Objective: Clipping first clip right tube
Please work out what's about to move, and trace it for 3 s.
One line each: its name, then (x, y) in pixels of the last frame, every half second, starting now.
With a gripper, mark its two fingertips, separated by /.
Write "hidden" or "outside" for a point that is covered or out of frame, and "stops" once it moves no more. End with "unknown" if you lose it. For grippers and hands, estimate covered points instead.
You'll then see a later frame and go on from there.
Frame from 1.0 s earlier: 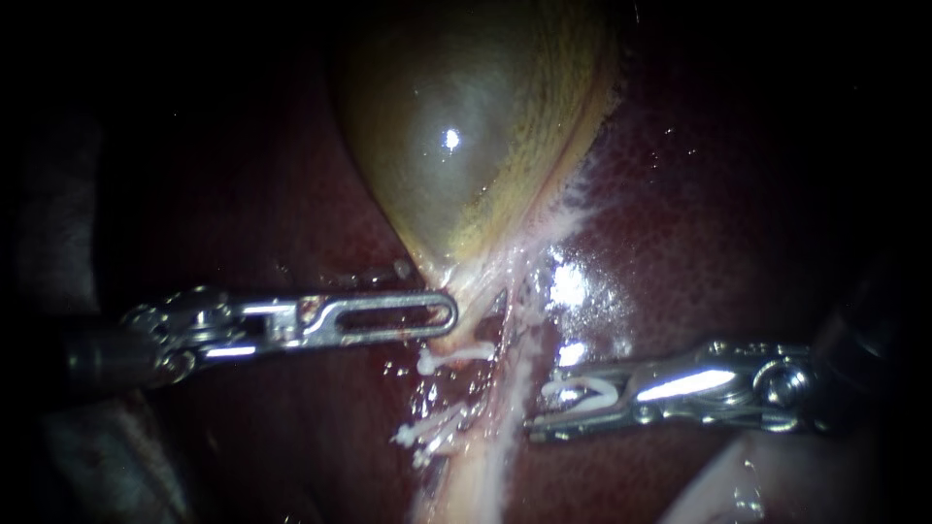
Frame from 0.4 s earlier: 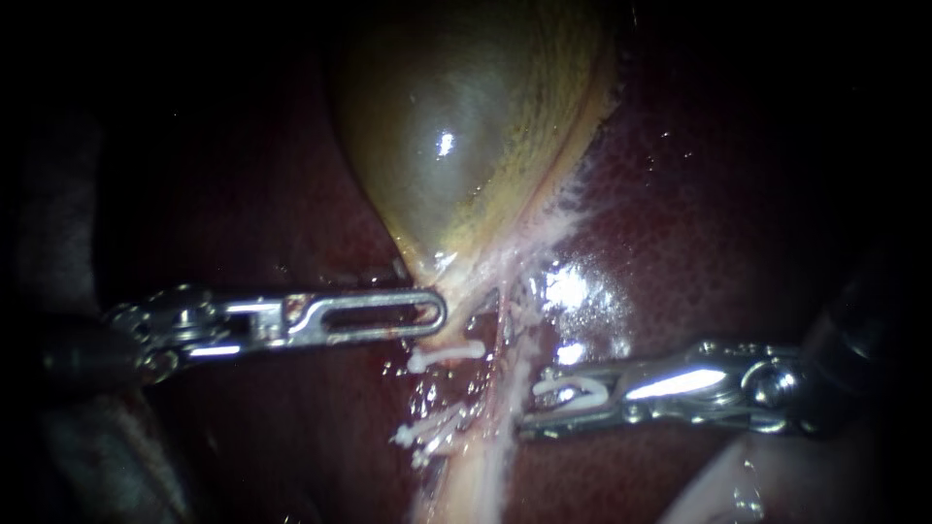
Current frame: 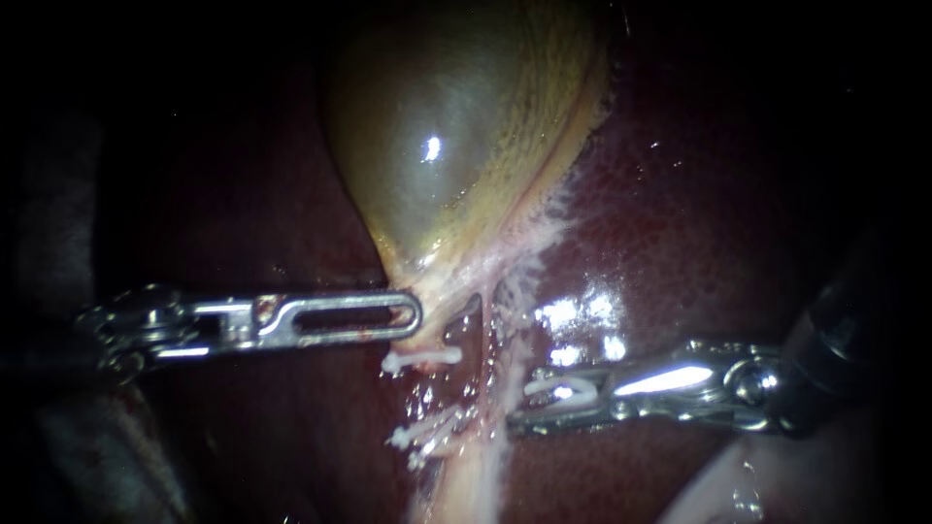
open white surgical clip: (559, 396) (542, 399) (504, 393) (493, 388) (483, 383) (474, 382) (473, 397)
closed white surgical clip: (421, 358) (409, 355) (408, 357) stops
left gripper: (421, 311)/(417, 320) (409, 306)/(405, 314) (408, 307)/(403, 316) (405, 306)/(400, 314) stops
right gripper: (529, 381)/(507, 426) (514, 386)/(491, 429) (479, 381)/(456, 422) (468, 377)/(445, 416) (457, 372)/(435, 411) (448, 372)/(426, 409) (446, 389)/(425, 425)

